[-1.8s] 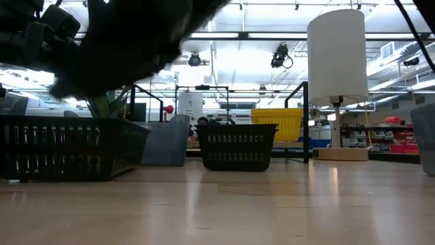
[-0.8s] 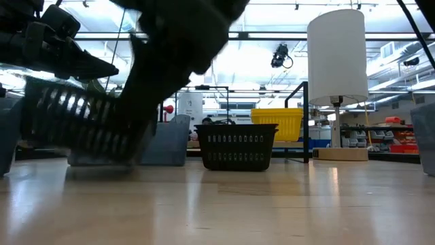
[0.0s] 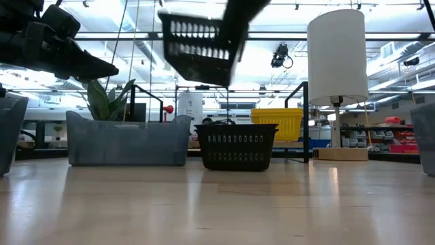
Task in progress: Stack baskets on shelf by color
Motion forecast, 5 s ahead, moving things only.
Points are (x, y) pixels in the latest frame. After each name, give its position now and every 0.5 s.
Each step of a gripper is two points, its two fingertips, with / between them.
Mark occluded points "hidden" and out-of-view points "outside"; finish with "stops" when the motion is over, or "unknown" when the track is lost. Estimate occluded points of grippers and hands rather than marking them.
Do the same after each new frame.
black slotted basket: (203, 48) (214, 74) (225, 100) (237, 127) (237, 132) (237, 137) (237, 142) (242, 135) (243, 95) (236, 101) (230, 107)
black slotted basket: (237, 147) (237, 147) (237, 147) (237, 147) (237, 147) (238, 147) (238, 147) (242, 140) (241, 100) (235, 105) (230, 110)
robot's right gripper: (220, 43)/(220, 43) (248, 96)/(248, 96) (254, 112)/(254, 111) (254, 113)/(254, 110) (250, 114)/(250, 109) (238, 129)/(238, 125) (242, 156)/(243, 154) (247, 148)/(247, 148) (244, 103)/(244, 103) (234, 94)/(234, 94) (225, 103)/(225, 103)

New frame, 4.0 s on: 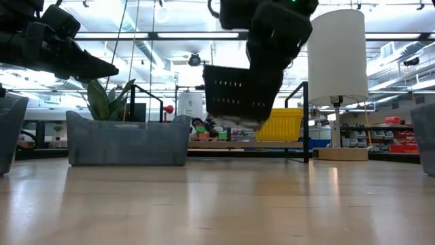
black slotted basket: (243, 95) (236, 101) (230, 107) (224, 112) (226, 114) (228, 116) (228, 118) (227, 122) stops
black slotted basket: (241, 100) (235, 105) (230, 110) (224, 114) (226, 116) (228, 118) (228, 120) (227, 124) stops
robot's right gripper: (244, 103)/(244, 103) (234, 94)/(234, 94) (225, 103)/(225, 103) (224, 119)/(224, 118) (227, 121)/(227, 121) (228, 121)/(228, 121) (230, 123)/(230, 123) (227, 122)/(228, 121) (227, 122)/(230, 122) stops

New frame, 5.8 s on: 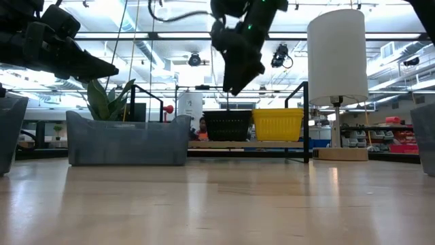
translucent gray bin: (432, 140) (432, 140) (432, 140) (432, 140) (432, 140) (372, 138) (298, 137) (284, 136) (211, 133) stops
robot's right gripper: (225, 91)/(232, 95) (259, 65)/(252, 75) (278, 38)/(263, 48) outside outside outside (252, 120)/(253, 122) (367, 113)/(359, 113) (316, 84)/(307, 97) (278, 70)/(276, 75) (251, 93)/(252, 95)

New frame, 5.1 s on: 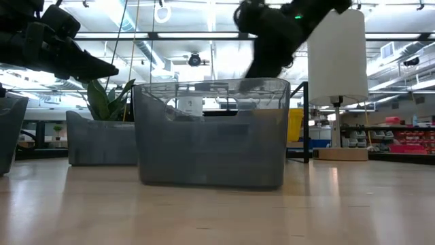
translucent gray bin: (211, 133) (244, 135) (291, 135) (333, 133) (332, 132) (328, 132) (292, 137) (257, 143) stops
robot's left gripper: (119, 73)/(116, 70) (119, 75)/(116, 72) (119, 75)/(116, 72) (119, 75)/(116, 72) (119, 75)/(116, 72) (119, 75)/(116, 72) (119, 75)/(116, 72) (119, 75)/(116, 72) (119, 74)/(116, 71) (122, 60)/(120, 52) (124, 56)/(123, 48)
robot's right gripper: (239, 92)/(240, 94) (270, 134)/(270, 134) (386, 129)/(380, 135) (336, 90)/(328, 95) (261, 49)/(249, 53) (255, 76)/(243, 78) (240, 116)/(237, 114) (247, 114)/(248, 115) (278, 38)/(279, 41) (325, 46)/(322, 51) (337, 58)/(333, 63)

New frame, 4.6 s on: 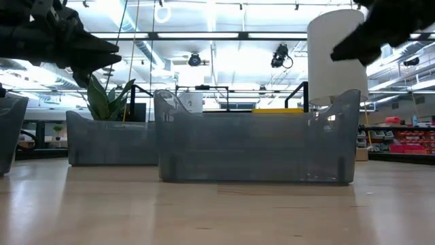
translucent gray bin: (128, 142) (128, 142) (128, 142) (128, 142) (128, 142) (128, 142) (128, 142) (128, 142) (126, 137) (165, 61) (192, 43)
robot's left gripper: (122, 59)/(120, 51) (124, 56)/(123, 48) (124, 54)/(122, 45) (125, 46)/(122, 36) (132, 83)/(131, 76) (136, 104)/(137, 95) (135, 125)/(136, 122) (124, 154)/(124, 156) (118, 162)/(118, 162) (165, 72)/(165, 72) outside
robot's right gripper: (332, 51)/(328, 57) (336, 58)/(333, 61) (344, 66)/(343, 66) (345, 61)/(344, 63) stops

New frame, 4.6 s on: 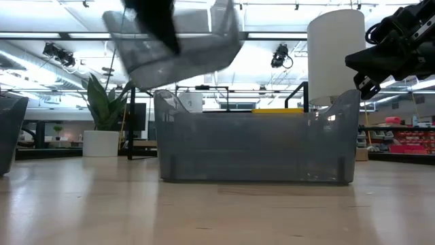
translucent gray bin: (257, 143) (257, 143) (257, 143) (246, 143) (220, 143) (210, 143) (210, 143) (208, 143) (197, 143) (188, 143) (186, 143)
translucent gray bin: (175, 42) (197, 44) (219, 45) (227, 59) (214, 90) (209, 102) (209, 101) (207, 92) (196, 82) (186, 76) (186, 79)
robot's left gripper: (181, 51)/(181, 51) outside (269, 16)/(269, 15) (241, 66)/(241, 65) (213, 107)/(213, 106) (213, 107)/(215, 104) (226, 89)/(229, 85) (217, 64)/(217, 64) (204, 60)/(204, 60) (197, 64)/(197, 63) (199, 65)/(199, 63)

